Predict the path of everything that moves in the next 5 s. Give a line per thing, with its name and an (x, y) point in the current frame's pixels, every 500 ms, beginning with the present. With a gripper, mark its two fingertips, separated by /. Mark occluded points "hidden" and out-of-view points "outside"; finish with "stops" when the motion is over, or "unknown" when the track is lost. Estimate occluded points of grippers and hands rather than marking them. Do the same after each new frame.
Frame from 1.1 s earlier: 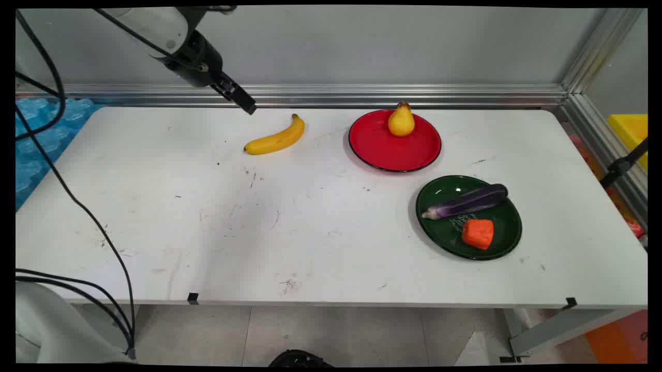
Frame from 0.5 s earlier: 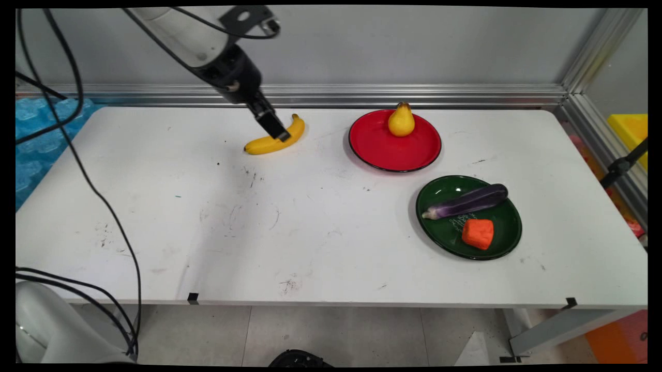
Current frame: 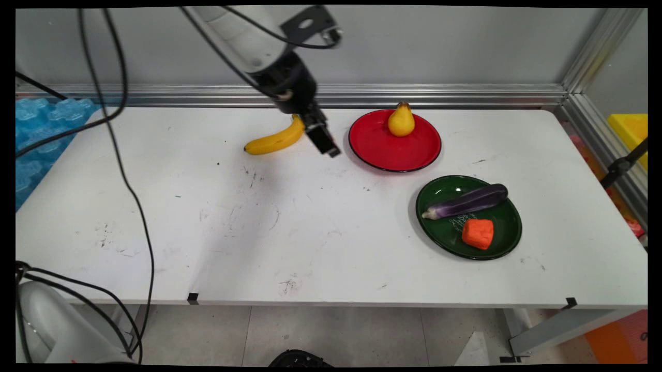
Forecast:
purple eggplant: (468, 203) (468, 203) (468, 203) (468, 203) (468, 203) (468, 203) (468, 201) (465, 185) (458, 170) (423, 170) (389, 169)
black robot gripper: (333, 156)/(331, 145) (388, 168)/(384, 156) (442, 178)/(434, 164) (474, 194)/(466, 179) (486, 205)/(476, 189) (487, 211)/(477, 195) (485, 207)/(477, 193) (480, 191)/(474, 177) (472, 177)/(467, 163) (435, 176)/(430, 163) (397, 175)/(394, 162)

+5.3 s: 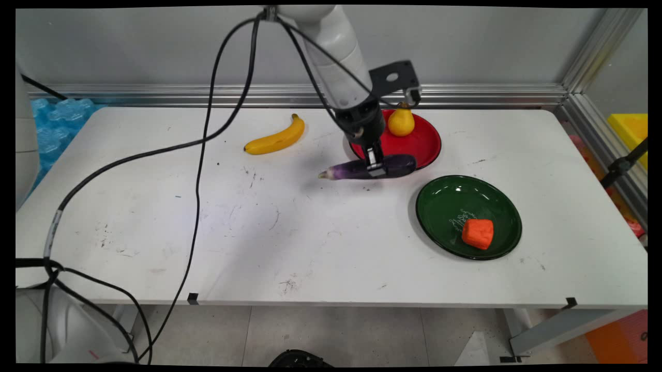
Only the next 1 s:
purple eggplant: (370, 168) (362, 184) (360, 194)
black robot gripper: (378, 175)/(374, 162) (367, 192)/(365, 178) (367, 200)/(364, 186)

